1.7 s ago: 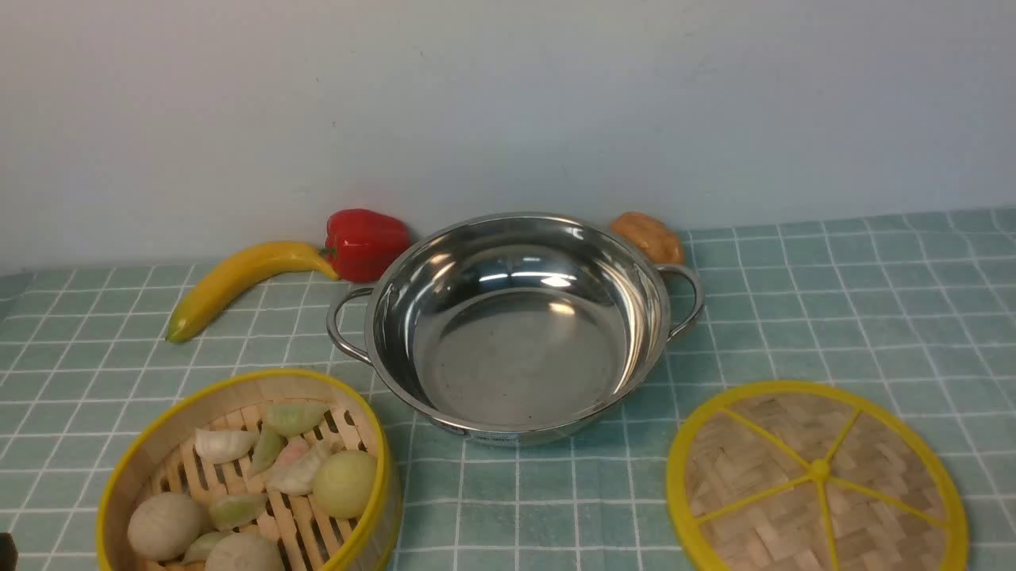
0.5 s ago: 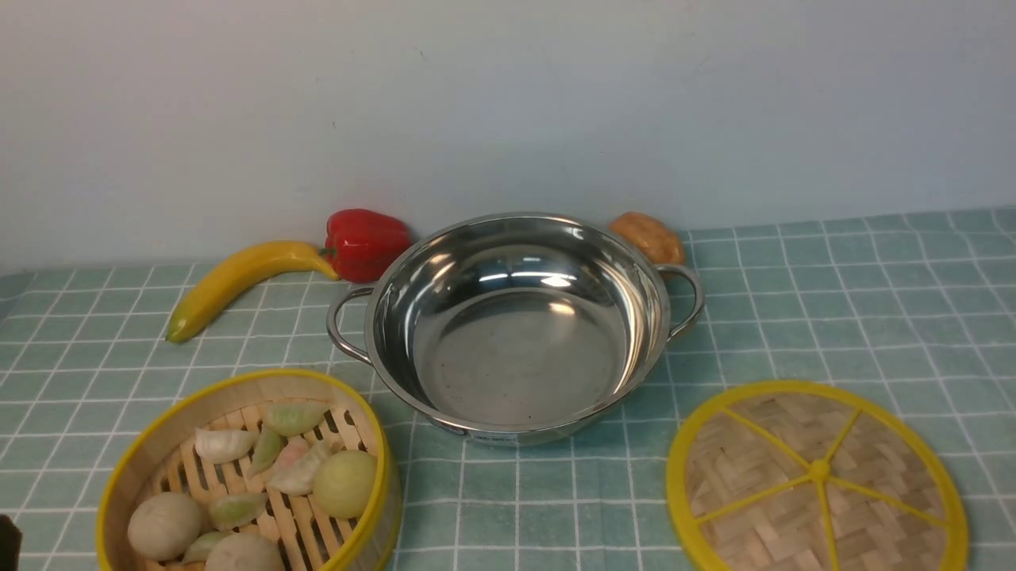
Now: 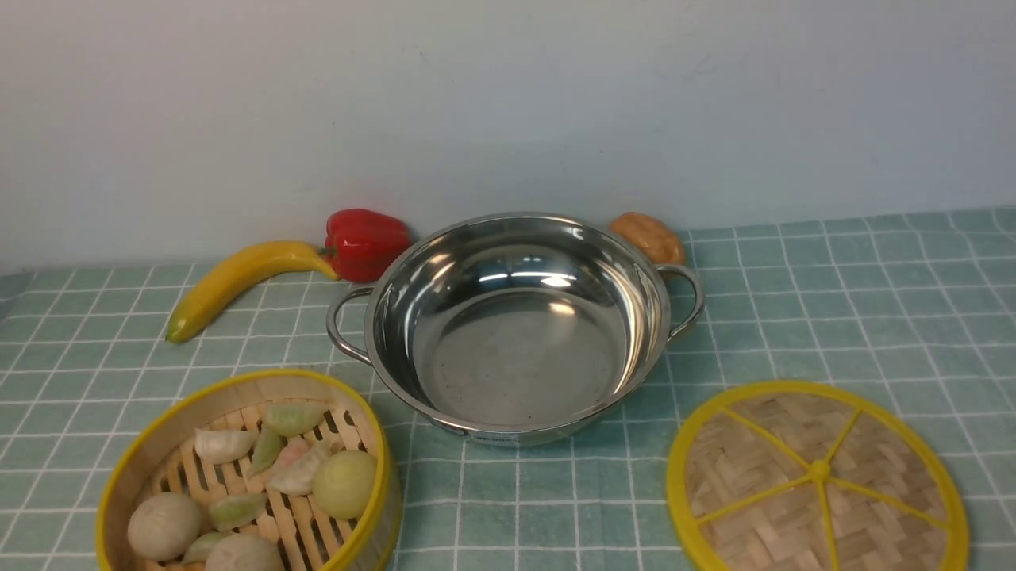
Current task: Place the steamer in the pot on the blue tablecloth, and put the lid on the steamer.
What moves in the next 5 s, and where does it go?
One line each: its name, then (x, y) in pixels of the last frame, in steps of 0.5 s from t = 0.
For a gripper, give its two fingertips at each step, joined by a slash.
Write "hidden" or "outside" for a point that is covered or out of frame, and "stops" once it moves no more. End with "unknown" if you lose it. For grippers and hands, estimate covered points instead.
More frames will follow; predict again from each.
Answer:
yellow-rimmed bamboo steamer with dumplings: (249, 490) (249, 490) (249, 490) (249, 490) (249, 490) (249, 490) (251, 489) (273, 425) (307, 320) (341, 214) (508, 287)
robot's left gripper: outside outside outside outside (34, 498)/(78, 497) (96, 499)/(134, 499) (123, 503)/(133, 503) (43, 459)/(51, 459) outside (190, 189)/(197, 190) (401, 244)/(407, 245)
robot's right gripper: outside outside outside outside (996, 350)/outside (924, 389)/(952, 378) (924, 390)/(952, 378) (924, 389)/(952, 379) (928, 389)/(957, 379) (936, 389)/(966, 381) (937, 388)/(966, 382)

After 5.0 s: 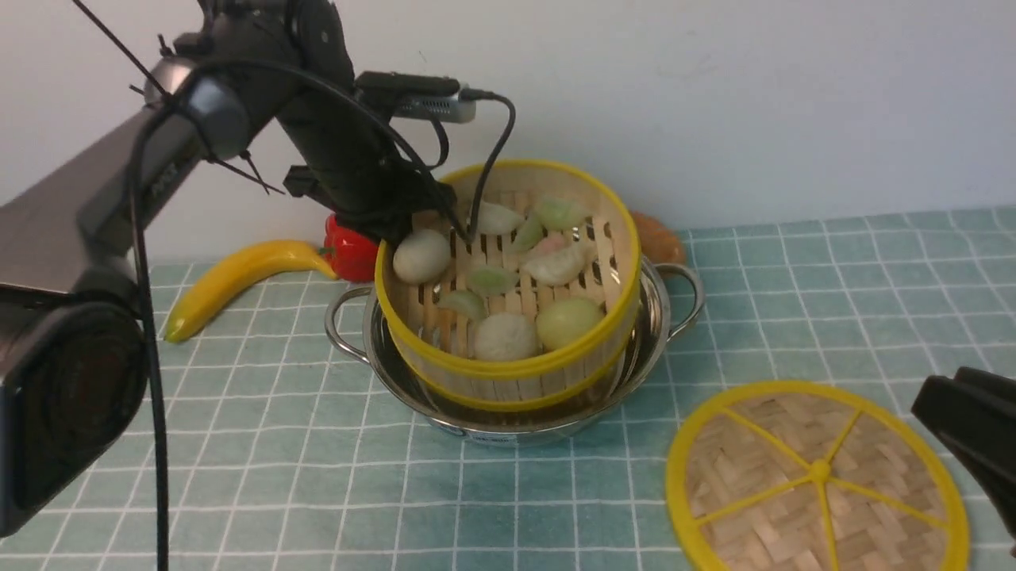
yellow-rimmed bamboo steamer with dumplings: (508, 287) (513, 310) (516, 324) stops
robot's left gripper: (401, 244)/(407, 245) (411, 289)/(416, 290) (414, 296)/(427, 298) (370, 146)/(417, 153) outside outside outside outside outside outside/(2, 408) outside
robot's right gripper: (937, 388)/(966, 382) (937, 388)/(966, 383) (935, 388)/(964, 382) (957, 284)/(974, 261) (699, 484)/(705, 443) (604, 307)/(626, 295) outside (831, 324)/(864, 313) (816, 411)/(847, 401) (819, 470)/(850, 461) (799, 475)/(827, 469)

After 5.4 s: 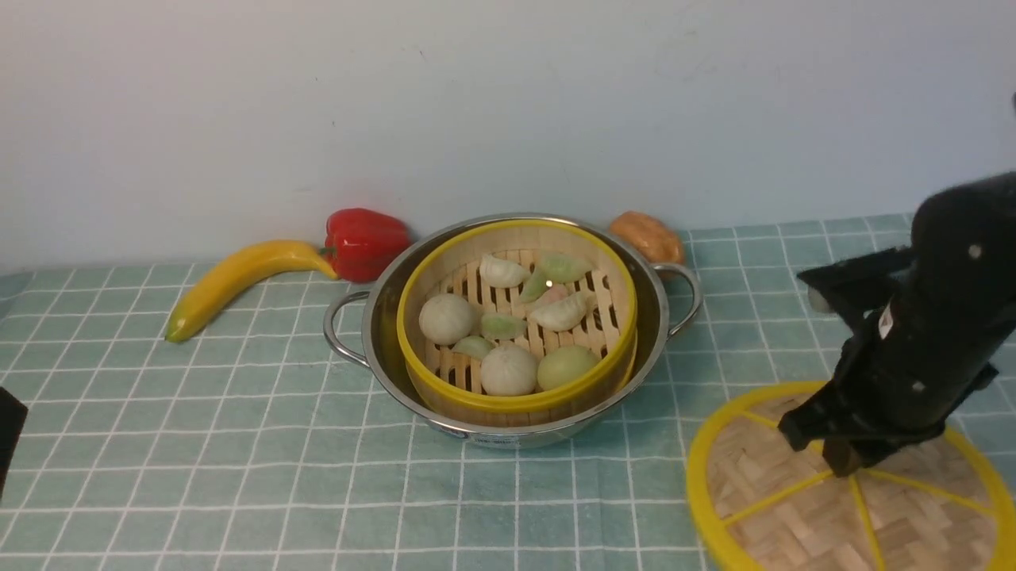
yellow-rimmed woven bamboo lid: (853, 493) (646, 323) (548, 264) (530, 279) (525, 295) (520, 308) stops
robot's left gripper: outside (23, 437)/(40, 442) stops
robot's right gripper: (835, 466)/(855, 460) (664, 217)/(683, 210) (536, 224)/(553, 217) (524, 244)/(540, 237) (511, 272)/(526, 266) (507, 273)/(523, 266) (502, 274)/(517, 268) (501, 272)/(516, 265) (499, 270)/(514, 263) (490, 271)/(516, 259) (470, 134)/(518, 116)

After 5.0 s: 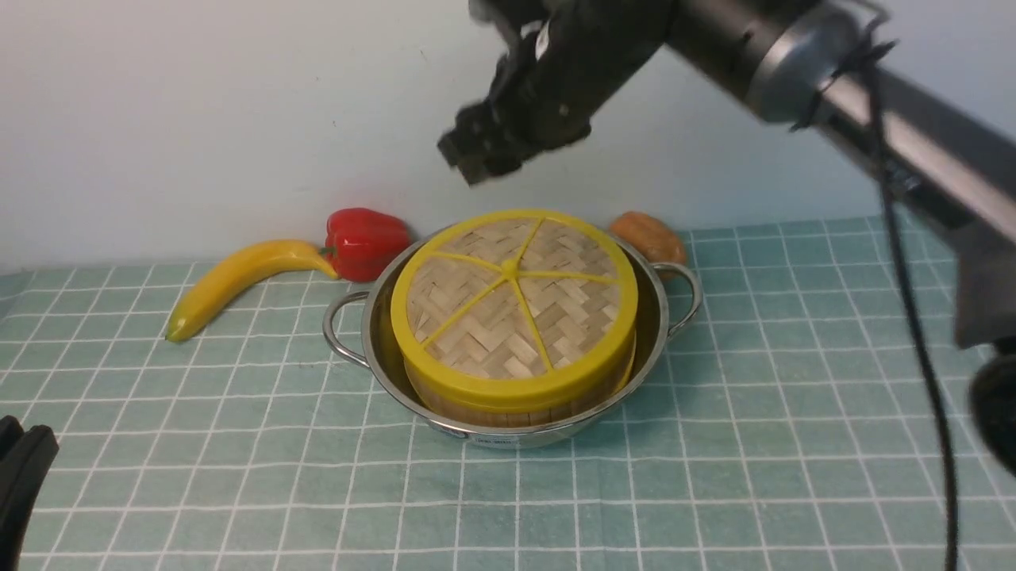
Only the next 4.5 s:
robot's left gripper: (16, 437)/(39, 444) (12, 435)/(43, 445) (9, 434)/(46, 446) (6, 433)/(50, 447) (3, 432)/(52, 448) (0, 431)/(54, 449) (0, 432)/(54, 449) outside/(25, 534) outside/(50, 554) outside/(50, 553)
robot's right gripper: (470, 179)/(515, 161) outside (893, 198)/(893, 198) (887, 355)/(889, 355) outside outside outside outside outside outside

